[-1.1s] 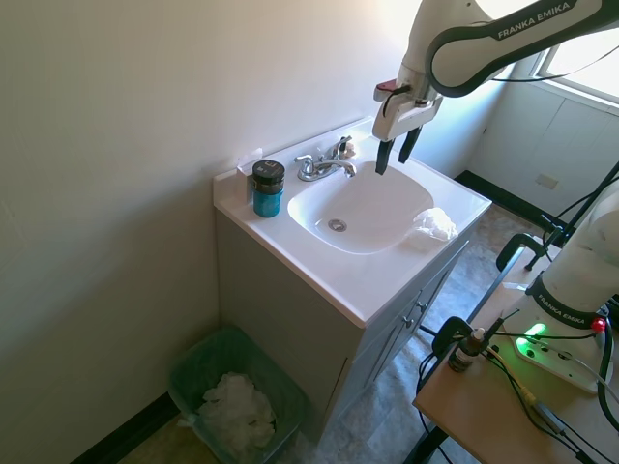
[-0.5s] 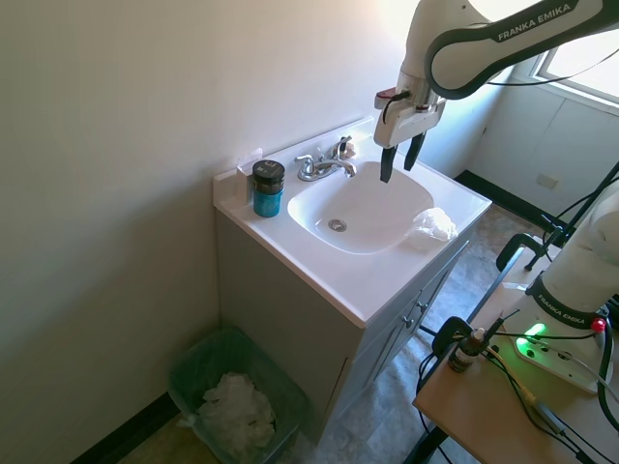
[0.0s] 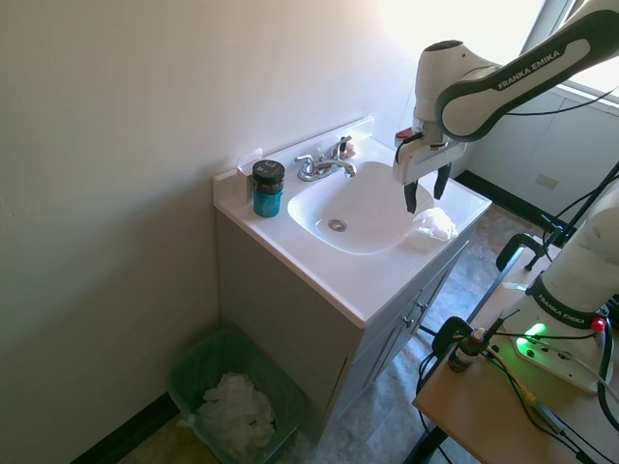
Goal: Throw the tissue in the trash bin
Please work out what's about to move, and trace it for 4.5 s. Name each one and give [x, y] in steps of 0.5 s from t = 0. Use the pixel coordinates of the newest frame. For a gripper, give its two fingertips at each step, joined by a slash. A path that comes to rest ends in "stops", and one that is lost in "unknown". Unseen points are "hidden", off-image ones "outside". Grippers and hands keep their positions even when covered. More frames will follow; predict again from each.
crumpled white tissue: [435, 224] [435, 224] [436, 224] [436, 224] [431, 224] [402, 218] [325, 217] [248, 262] [235, 314] [249, 419]
gripper: [436, 196]/[413, 209] [443, 209]/[419, 223] [445, 215]/[421, 229] [440, 218]/[420, 229] [434, 222]/[424, 227] [405, 207]/[404, 207] [315, 202]/[315, 202] [242, 251]/[242, 251] [226, 267]/[225, 268] [232, 253]/[217, 264]

